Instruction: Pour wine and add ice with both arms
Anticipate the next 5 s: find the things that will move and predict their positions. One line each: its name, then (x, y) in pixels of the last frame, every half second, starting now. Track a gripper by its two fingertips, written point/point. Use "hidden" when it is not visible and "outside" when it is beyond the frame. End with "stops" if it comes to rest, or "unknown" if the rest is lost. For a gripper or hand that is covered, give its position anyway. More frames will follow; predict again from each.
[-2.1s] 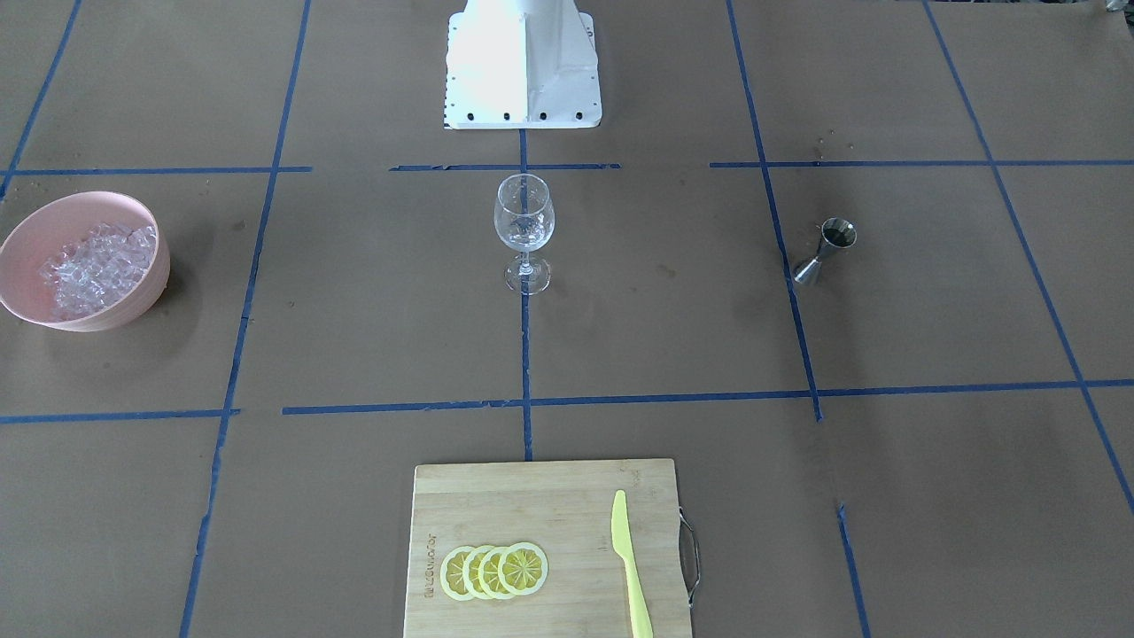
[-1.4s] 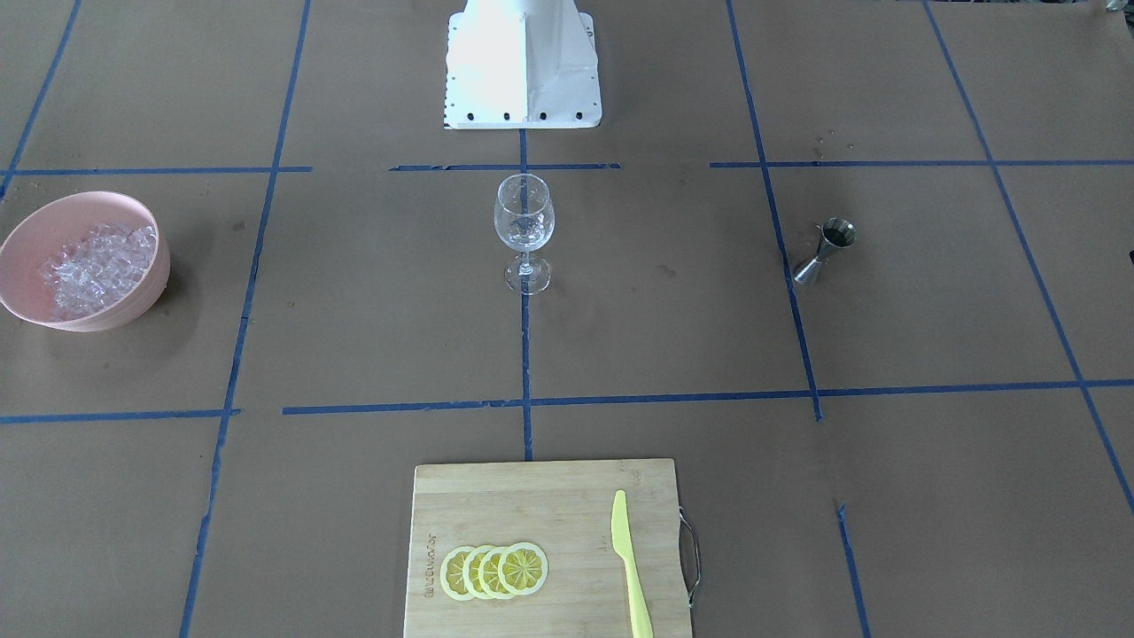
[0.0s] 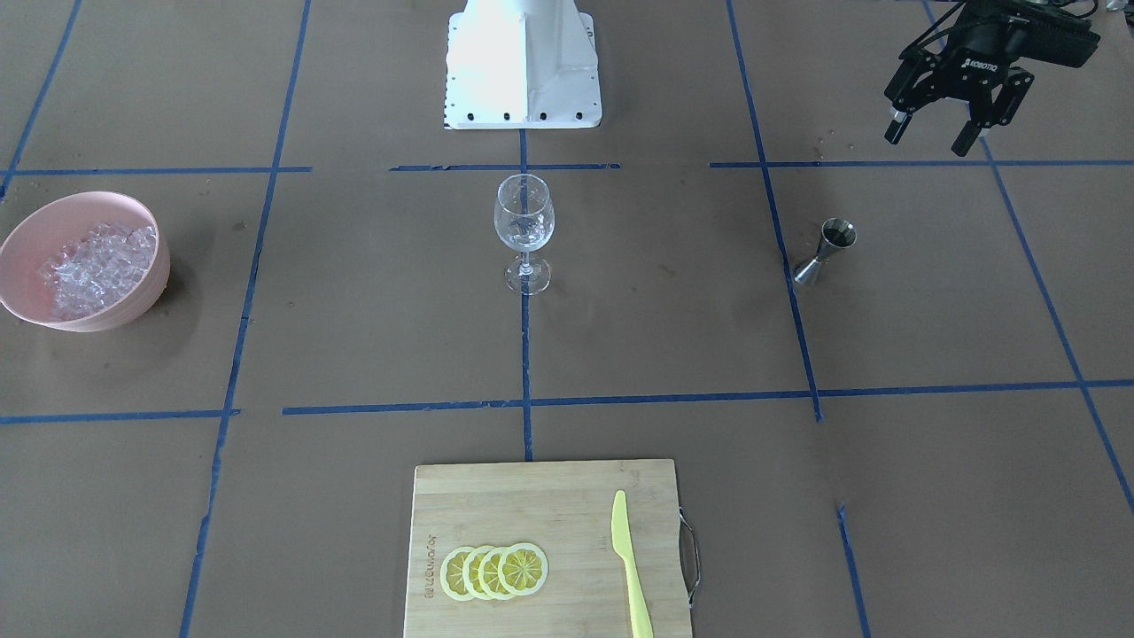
steel jigger: (824, 250) (824, 250) (824, 250) (824, 250) (824, 250) (824, 250) (825, 250) (823, 243) (819, 233) (810, 222) (782, 206)
robot's left gripper: (954, 154)/(892, 143) (909, 165)/(850, 162) (864, 204)/(807, 206) (858, 241)/(801, 246) (852, 256)/(796, 262) (843, 264)/(807, 268) (837, 270)/(820, 272) (833, 269)/(819, 270) (825, 261)/(813, 261) (817, 246)/(804, 247) (793, 229)/(779, 228)

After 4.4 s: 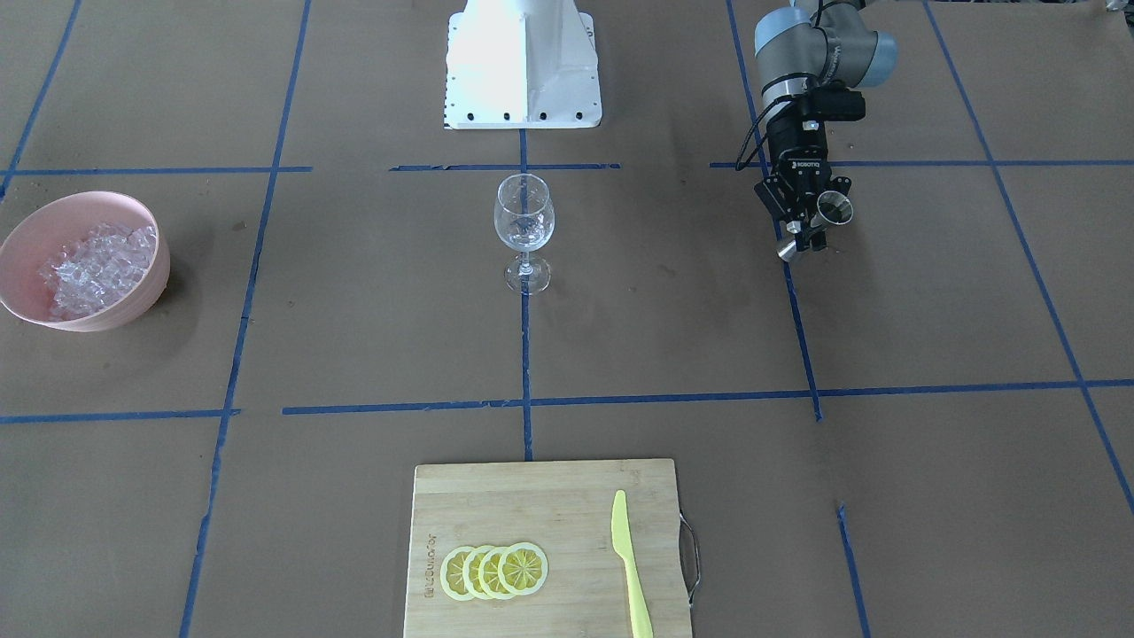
steel jigger: (815, 225) (787, 209) (759, 193) (728, 180) (695, 169) (663, 158) (619, 152) (595, 156) (579, 170) stops
robot's left gripper: (819, 250)/(806, 250) (796, 231)/(782, 230) (766, 223)/(751, 221) (727, 213)/(710, 210) (701, 206)/(683, 203) (669, 192)/(651, 189) (625, 183)/(607, 181) (605, 187)/(590, 187) (588, 197)/(576, 199) stops
robot's right gripper: outside outside outside outside (19, 250)/outside (57, 244)/outside (67, 238)/outside stops

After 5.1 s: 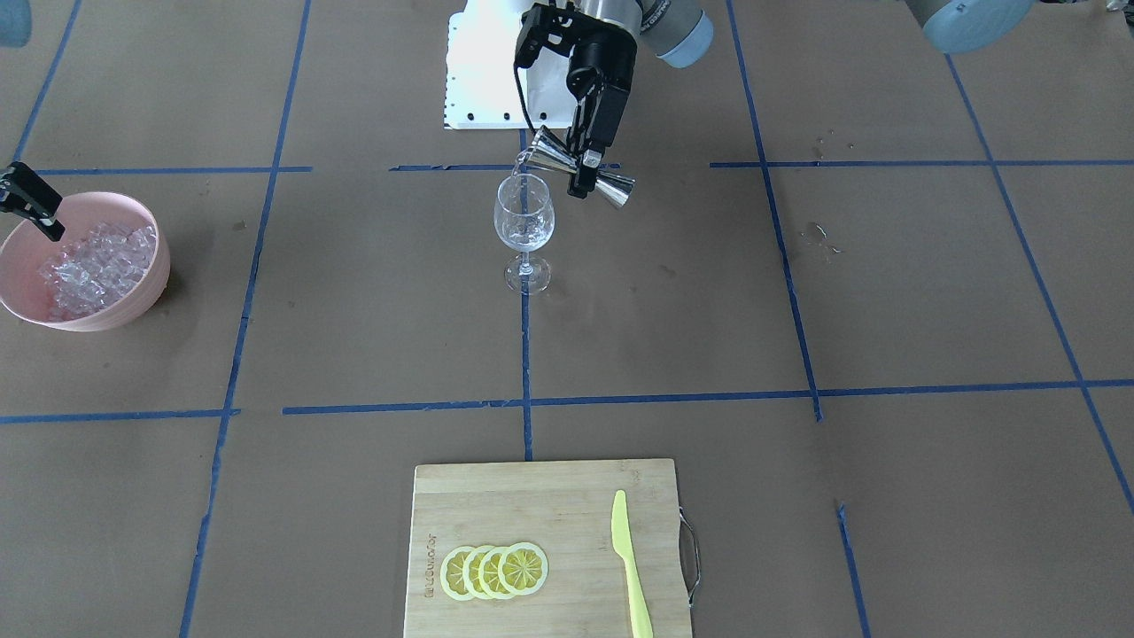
steel jigger: (578, 168) (583, 166) (589, 163) (598, 160) (614, 155) (679, 159) (751, 164) (824, 169) (853, 169) (873, 168) (892, 167)
robot's left gripper: (586, 190)/(579, 196) (602, 180)/(598, 189) (607, 178)/(605, 188) (603, 175)/(602, 184) (620, 171)/(615, 181) (681, 189)/(672, 198) (766, 197)/(754, 205) (844, 190)/(829, 198) (890, 185)/(873, 193) (910, 183)/(894, 191) (916, 184)/(899, 191)
robot's right gripper: (68, 237)/outside (70, 237)/outside (71, 238)/(0, 239) (71, 238)/(1, 238) (71, 239)/outside (72, 241)/(0, 242) (80, 247)/(8, 247) (104, 260)/(36, 259) (114, 268)/(52, 267) (102, 275)/(73, 274) (95, 277)/(76, 276)

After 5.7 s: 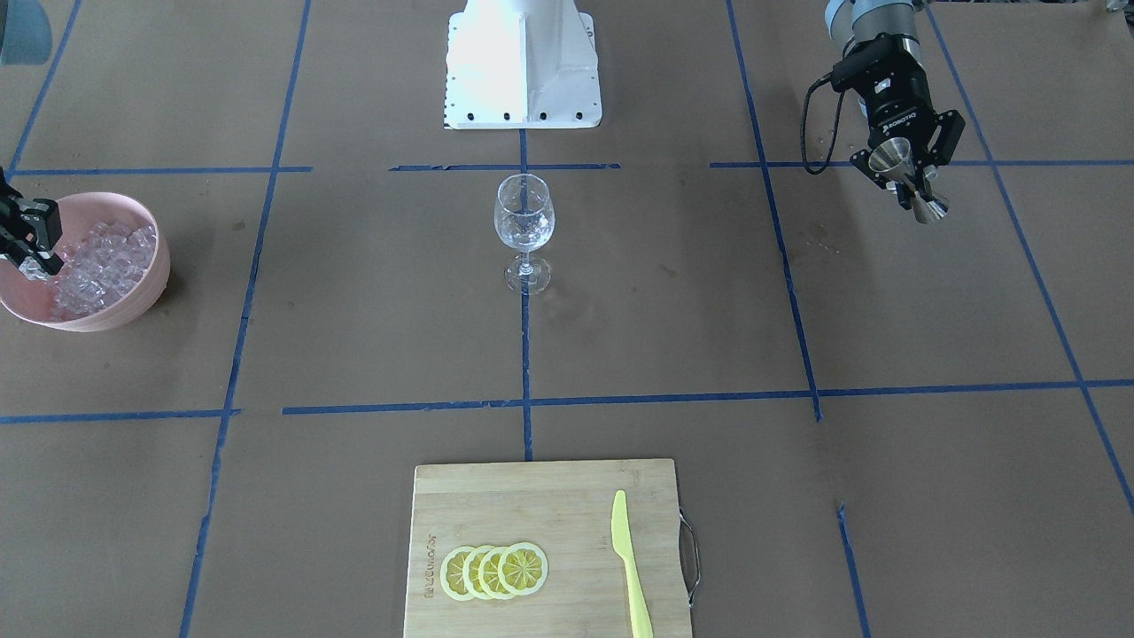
steel jigger: (909, 179) (886, 183) (864, 186) (846, 187) (850, 189) (884, 194) (906, 198) (884, 208) (845, 227) (837, 233) (832, 240)
clear ice cube: (35, 268) (34, 265) (34, 262) (34, 262) (34, 262) (34, 262) (34, 262) (36, 259) (62, 232) (78, 221) (103, 202)
robot's left gripper: (924, 199)/(908, 205) (885, 211)/(868, 211) (856, 212)/(842, 207) (836, 209)/(827, 202) (842, 217)/(832, 210) (898, 217)/(886, 214) (909, 224)/(895, 223) (882, 234)/(868, 233) (846, 252)/(833, 251) (839, 259)/(825, 258) (838, 259)/(822, 258)
robot's right gripper: (67, 271)/(47, 271) (67, 266)/(46, 266) (67, 265)/(46, 265) (66, 265)/(46, 265) (67, 265)/(46, 266) (67, 264)/(46, 265) (67, 264)/(46, 265) (70, 264)/(50, 265) (96, 234)/(75, 238) (124, 218)/(104, 224) (141, 203)/(121, 210)

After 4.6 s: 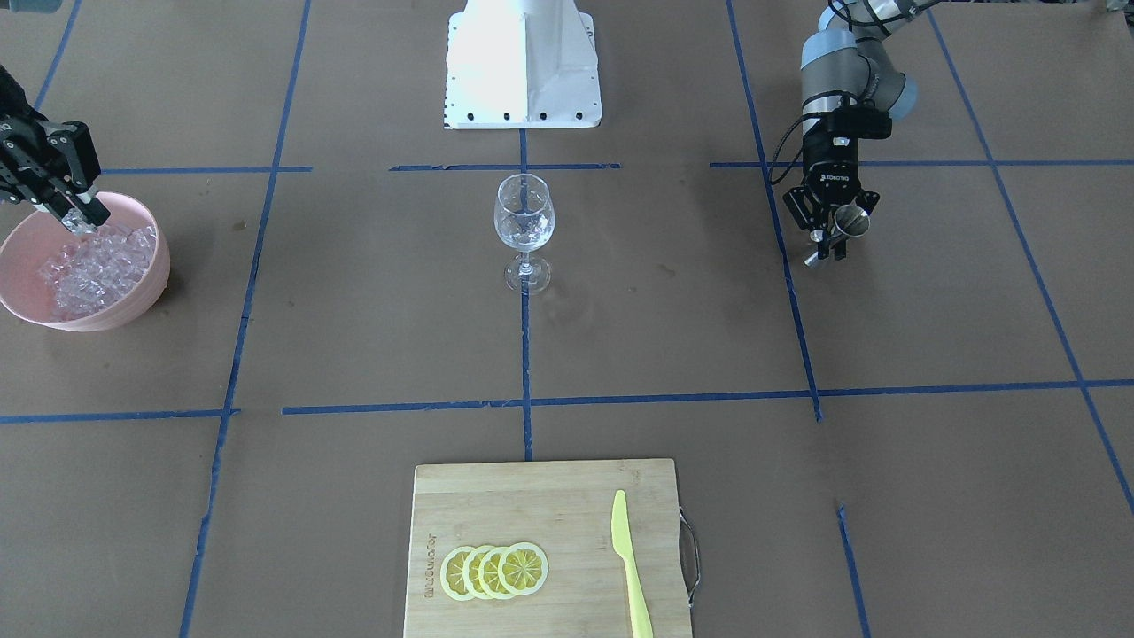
clear ice cube: (80, 220) (105, 200) (167, 181) (233, 162) (269, 149) (328, 150) (404, 161) (472, 160) (505, 162) (515, 176) (520, 207)
robot's left gripper: (839, 259)/(825, 259) (838, 259)/(822, 258) (844, 257)/(813, 255) (845, 241)/(787, 232) (869, 221)/(809, 209) (841, 196)/(786, 176) (860, 172)/(805, 150) (880, 162)/(826, 141) (891, 168)/(836, 149) stops
robot's right gripper: (126, 217)/(107, 222) (143, 201)/(124, 208) (198, 179)/(180, 188) (263, 161)/(246, 171) (307, 142)/(290, 153) (335, 139)/(319, 151) (422, 157)/(404, 168) (508, 156)/(489, 166) (525, 155)/(507, 163) (535, 167)/(517, 175) (544, 177)/(525, 185)

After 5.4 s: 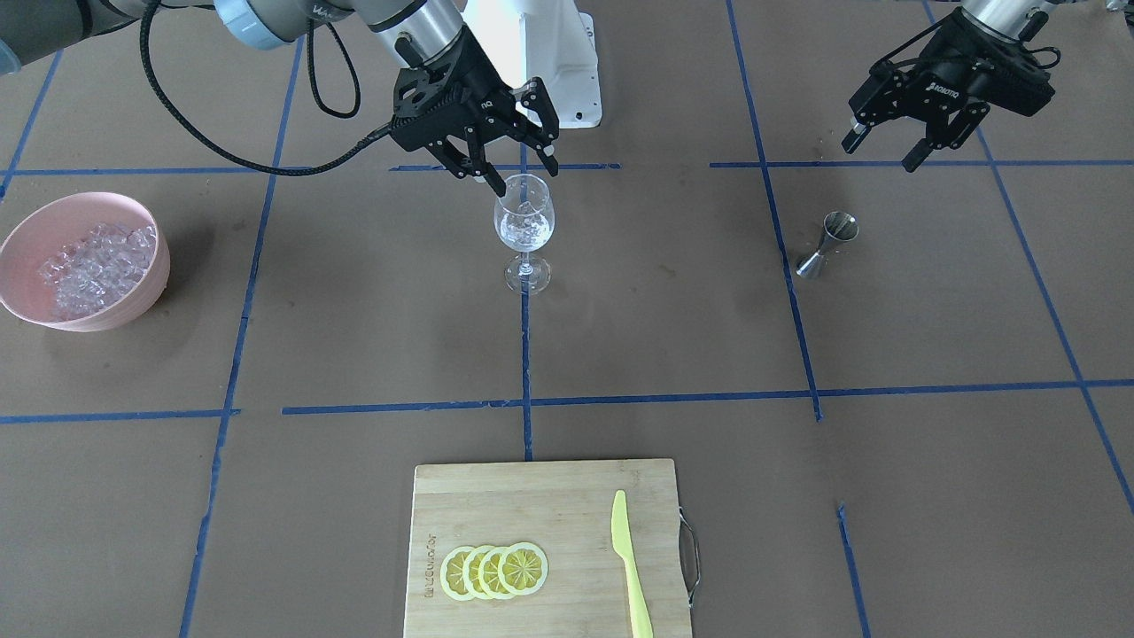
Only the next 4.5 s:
robot's left gripper: (904, 168)/(848, 150) (943, 174)/(879, 161) (1038, 198)/(954, 190) outside/(1084, 228) outside outside outside outside outside outside
robot's right gripper: (556, 173)/(511, 191) (547, 147)/(481, 172) (462, 166)/(389, 180) (315, 207)/(233, 218) (69, 261)/outside outside outside outside outside outside

